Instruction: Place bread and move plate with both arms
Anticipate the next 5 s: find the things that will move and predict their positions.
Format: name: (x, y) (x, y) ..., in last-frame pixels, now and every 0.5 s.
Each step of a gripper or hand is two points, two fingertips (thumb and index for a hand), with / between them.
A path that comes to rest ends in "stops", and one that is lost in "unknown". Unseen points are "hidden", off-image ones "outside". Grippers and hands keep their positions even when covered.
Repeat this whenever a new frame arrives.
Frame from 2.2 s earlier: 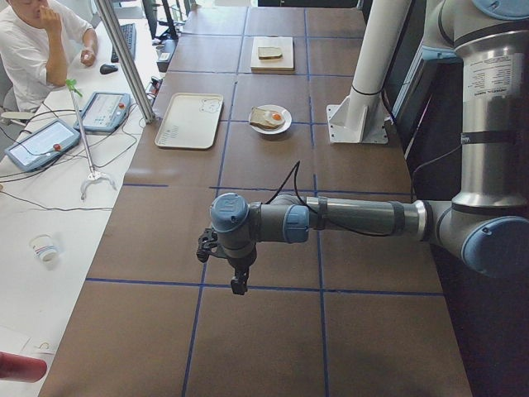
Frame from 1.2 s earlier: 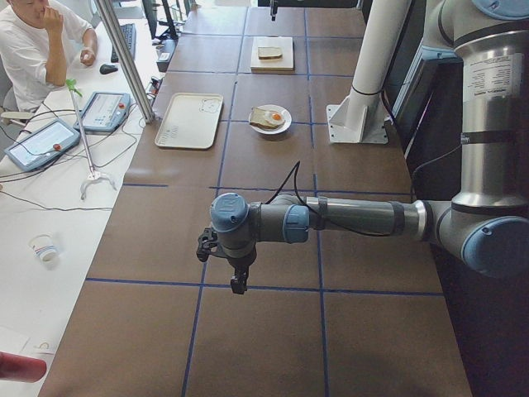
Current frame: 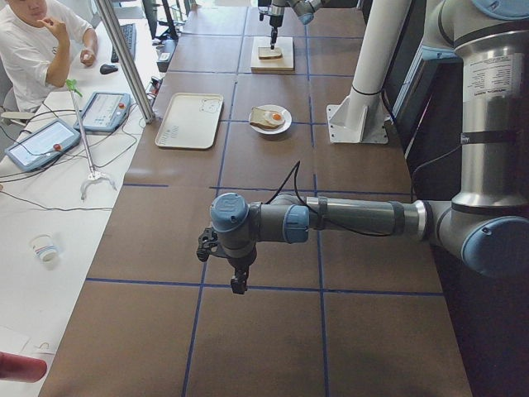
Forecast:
plain bread slice: (269, 53) (269, 53) (271, 54) (269, 58) (261, 66) (254, 73) (254, 86) (262, 103) (266, 113) stops
hand on the left: (45, 23)/(38, 21) (64, 34)/(64, 36) (77, 45)/(81, 49) (82, 52)/(87, 55) stops
robot's right gripper: (271, 54)/(270, 50) (272, 56)/(271, 52) (273, 55)/(273, 55) (274, 55)/(274, 55) (269, 54)/(269, 54) (257, 61)/(257, 61) (258, 85)/(258, 85) (267, 100)/(267, 100) (271, 107)/(271, 107) (270, 108)/(271, 107) (258, 89)/(260, 83)

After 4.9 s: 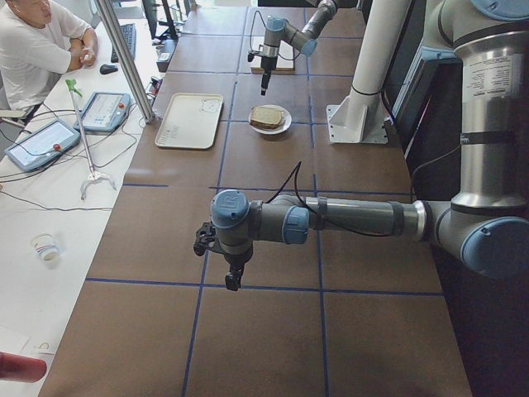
hand on the left: (83, 53)/(88, 56) (83, 53)/(88, 56) (83, 53)/(88, 56) (83, 53)/(88, 56) (70, 42)/(74, 42) (55, 28)/(58, 24) (40, 15)/(41, 7) (39, 14)/(39, 5) (38, 13)/(38, 5) (37, 14)/(34, 7) (35, 16)/(30, 9)
robot's left gripper: (238, 285)/(247, 258) (221, 273)/(235, 248) (212, 263)/(229, 239) (226, 231)/(238, 208) (248, 176)/(252, 154) (269, 145)/(268, 126) (274, 137)/(272, 120) (273, 134)/(272, 126) (275, 134)/(274, 129) (276, 132)/(275, 129) (272, 121)/(271, 120)
robot's right gripper: (262, 97)/(264, 91) (254, 59)/(253, 51) (264, 23)/(258, 16) (277, 9)/(272, 3) stops

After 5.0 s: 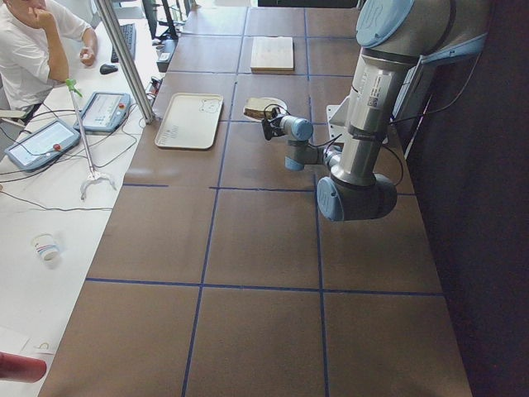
plain bread slice: (260, 107) (228, 107) (196, 107) (184, 110) (181, 116) stops
white plate with egg toast: (265, 111) (233, 111) (201, 111) (189, 114) (185, 119) stops
hand on the left: (35, 17)/(30, 9) (36, 15)/(33, 8) (38, 14)/(37, 6) (43, 16)/(45, 7) (49, 18)/(54, 10) (50, 17)/(55, 9) (51, 16)/(55, 8) (51, 15)/(54, 7) (47, 14)/(48, 6) (44, 13)/(43, 4) (47, 14)/(47, 6)
robot's left gripper: (271, 121)/(270, 120) (249, 111)/(249, 110) (211, 117)/(211, 116) (196, 122)/(196, 121) (199, 126)/(194, 115) (202, 137)/(195, 118) (198, 158)/(199, 138) (194, 190)/(205, 172) (217, 239)/(229, 217) (243, 278)/(251, 250) (251, 287)/(259, 258)

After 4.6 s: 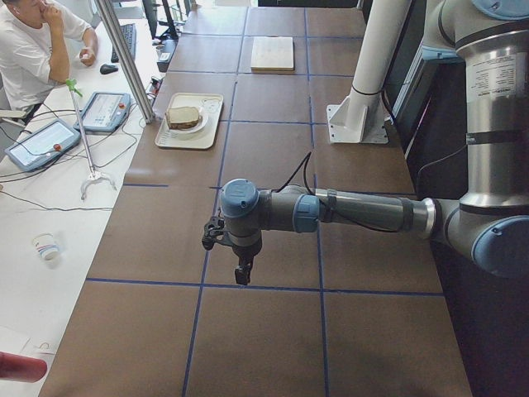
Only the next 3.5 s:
hand on the left: (43, 12)/(41, 4) (48, 14)/(49, 6) (50, 14)/(53, 7) (46, 13)/(48, 5) (41, 11)/(43, 2) (40, 11)/(41, 1) (43, 12)/(43, 3) (45, 13)/(45, 4)
robot's left gripper: (247, 281)/(255, 253) (252, 287)/(260, 259) stops

